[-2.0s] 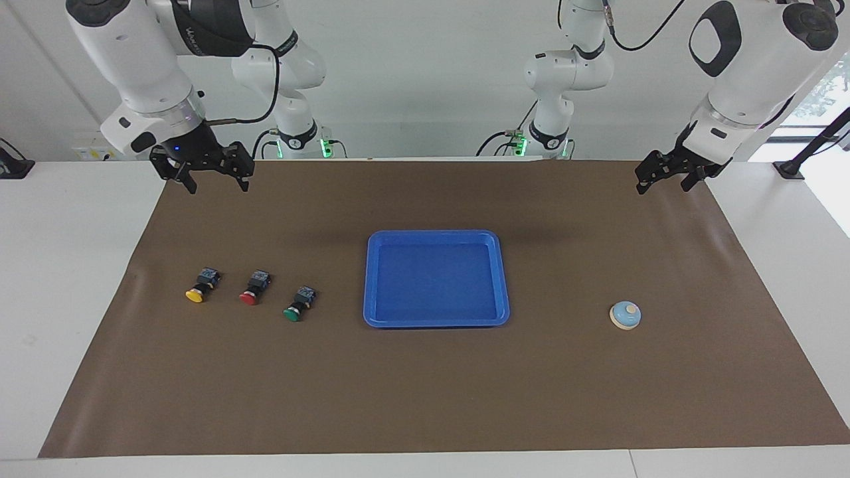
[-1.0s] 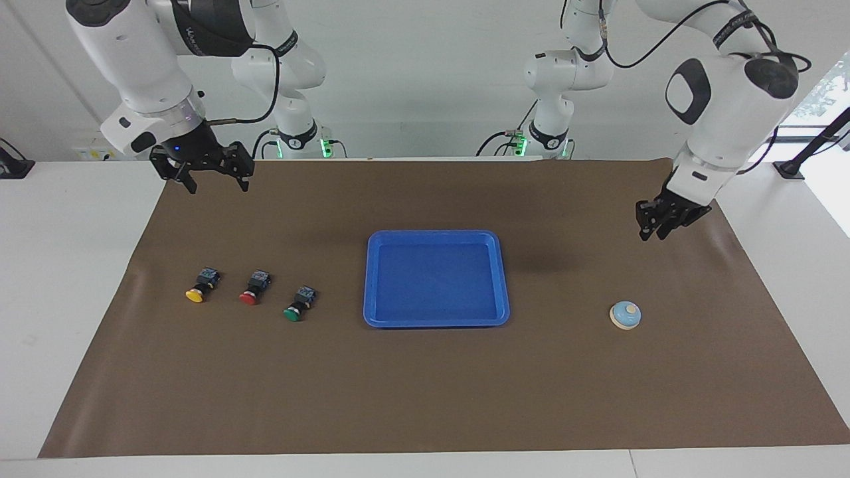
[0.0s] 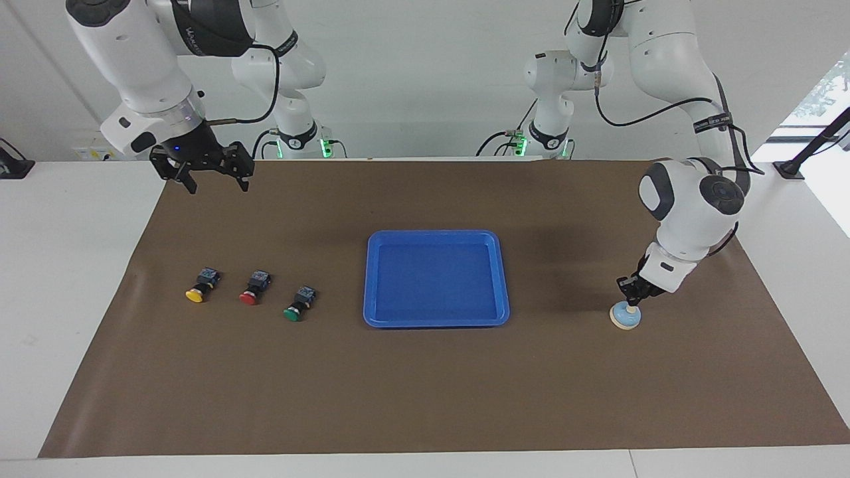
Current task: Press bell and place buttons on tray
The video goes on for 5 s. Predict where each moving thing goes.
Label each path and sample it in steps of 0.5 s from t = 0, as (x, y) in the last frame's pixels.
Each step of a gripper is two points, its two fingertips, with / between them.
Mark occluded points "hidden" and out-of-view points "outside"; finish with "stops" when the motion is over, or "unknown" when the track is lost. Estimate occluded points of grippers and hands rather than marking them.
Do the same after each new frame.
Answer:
robot's left gripper: (634, 303)/(635, 303) (633, 309)/(633, 309) (639, 303)/(639, 303) (651, 238)/(677, 236) (645, 188)/(688, 185) stops
robot's right gripper: (195, 189)/(243, 187) (195, 189)/(243, 187) (195, 189)/(243, 187) (195, 189)/(243, 187) (193, 187)/(242, 185) (192, 185)/(241, 183) (194, 185)/(243, 183) (211, 206)/(258, 207) (260, 248)/(300, 254) (273, 269)/(310, 276) (282, 287)/(317, 293)

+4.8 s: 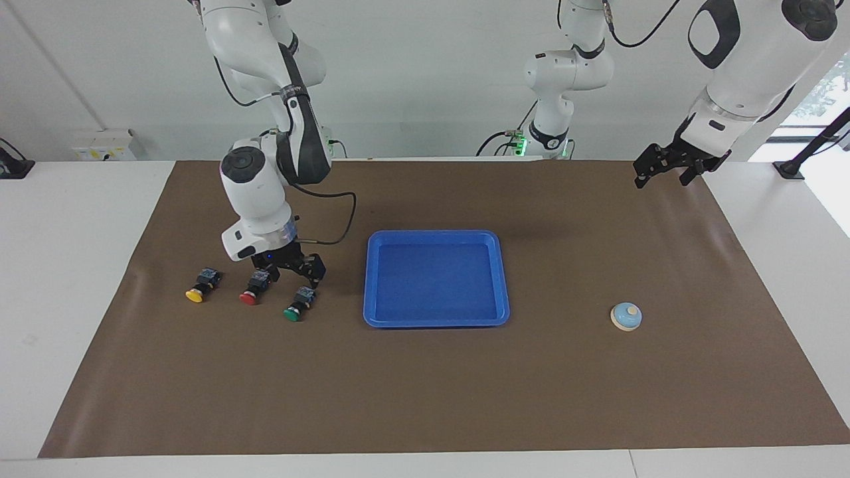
green push button: (300, 304) (300, 304) (300, 304) (298, 304) (312, 296) (375, 270) (390, 275) stops
robot's right gripper: (278, 279)/(314, 285) (284, 295)/(319, 301) (286, 299)/(319, 305) (296, 304)/(311, 306) (303, 297)/(319, 299) (372, 269)/(389, 268) (386, 280)/(402, 279) (389, 282)/(404, 280) (382, 277)/(416, 277) (327, 267)/(366, 273) (237, 270)/(274, 281)

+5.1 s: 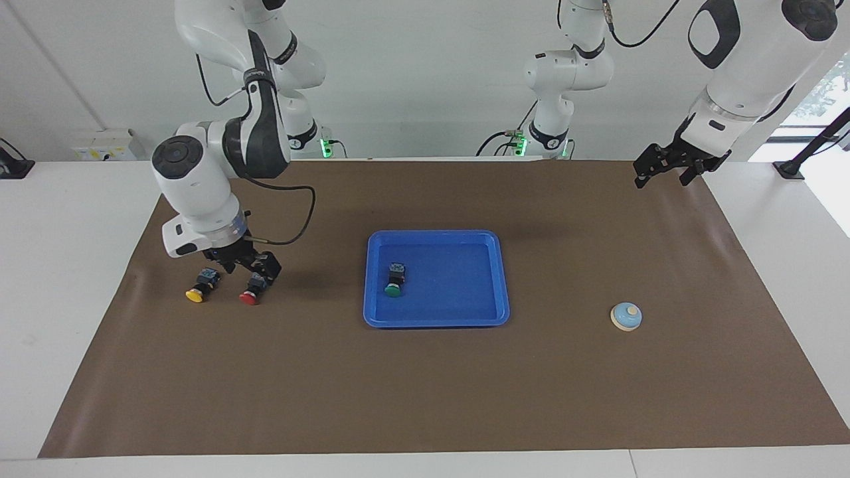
red push button: (255, 288) (255, 288) (255, 288) (257, 288) (264, 287) (295, 281) (386, 267) (430, 279) (433, 289) stops
robot's right gripper: (232, 271)/(268, 281) (233, 276)/(267, 285) (235, 275)/(268, 283) (243, 278)/(265, 282) (249, 281)/(264, 284) (286, 272)/(304, 274) (378, 254)/(396, 254) (428, 276)/(445, 276) (422, 282)/(438, 282) (417, 274)/(447, 276) (382, 271)/(421, 278)

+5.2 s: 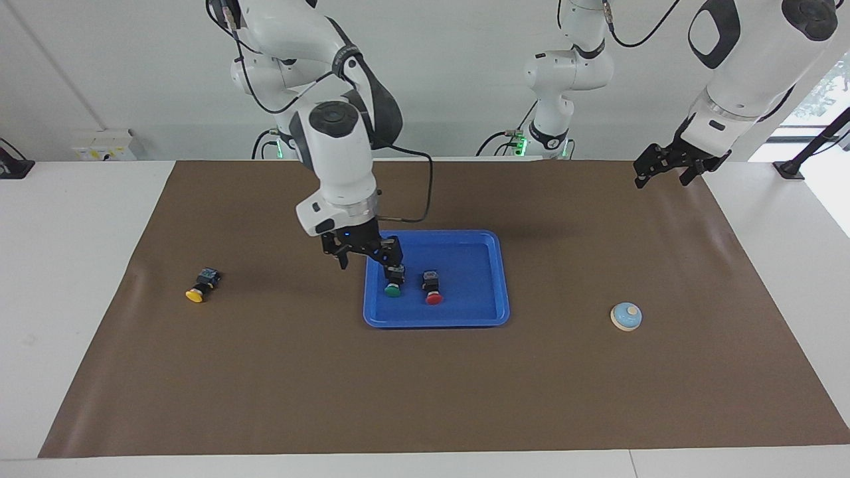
yellow push button: (203, 284) (203, 284) (203, 284) (203, 284) (203, 284) (203, 285) (213, 289) (274, 279) (339, 265) (446, 251) (464, 268)
robot's right gripper: (346, 267)/(386, 275) (236, 270)/(276, 280) (177, 275)/(213, 286) (184, 275)/(216, 285) (187, 276)/(219, 286) (199, 282)/(216, 287) (210, 286)/(225, 289) (279, 273)/(295, 276) (376, 247)/(394, 249) (442, 249)/(458, 251) (459, 273)/(475, 273)

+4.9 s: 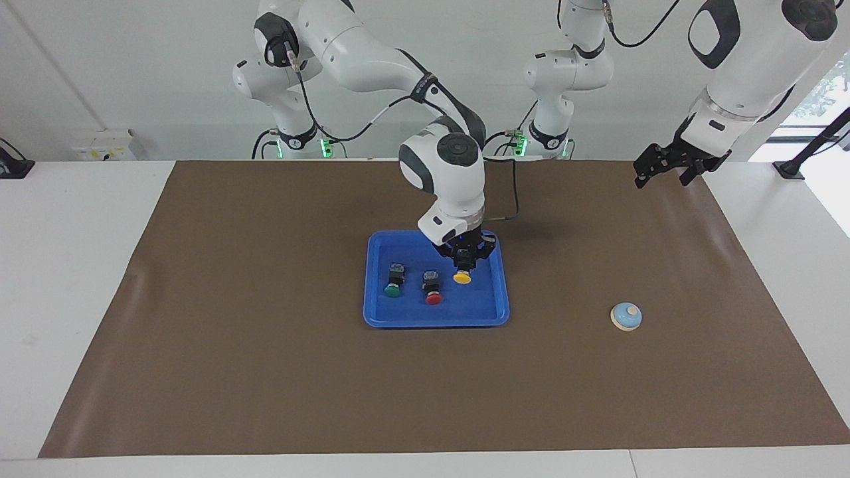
robot's left gripper: (642, 184)/(683, 181) (642, 184)/(683, 181) (642, 184)/(683, 181) (642, 184)/(683, 181) (642, 184)/(683, 181) (642, 184)/(683, 181) (642, 184)/(683, 181) (642, 184)/(683, 181) (642, 183)/(684, 180) (643, 183)/(684, 179) (645, 207)/(669, 205)
robot's right gripper: (459, 271)/(475, 271) (456, 276)/(472, 277) (446, 272)/(479, 276) (408, 269)/(446, 277) (309, 258)/(353, 263) (223, 240)/(272, 238) (189, 186)/(241, 183) (190, 181)/(240, 178) stops

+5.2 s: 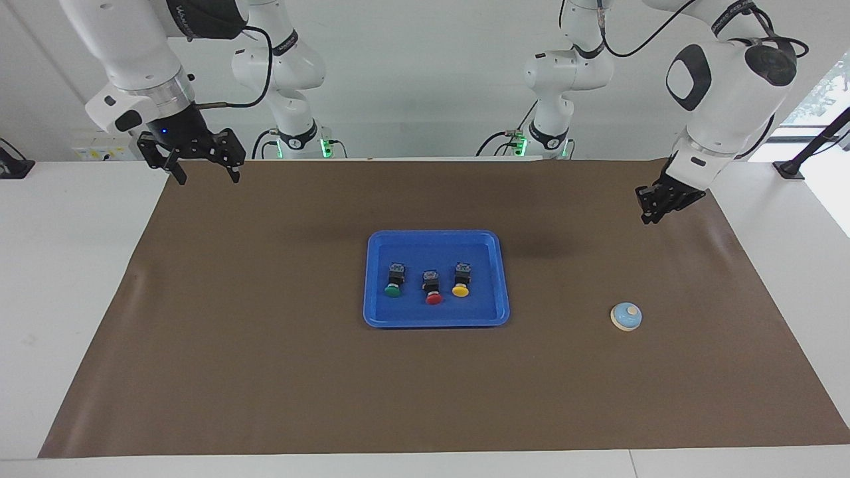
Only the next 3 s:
robot's left gripper: (647, 220)/(657, 219) (643, 275)/(643, 275) (644, 302)/(644, 302) (639, 311)/(639, 311) (638, 313)/(638, 312) (663, 270)/(665, 270) (656, 192)/(691, 188)

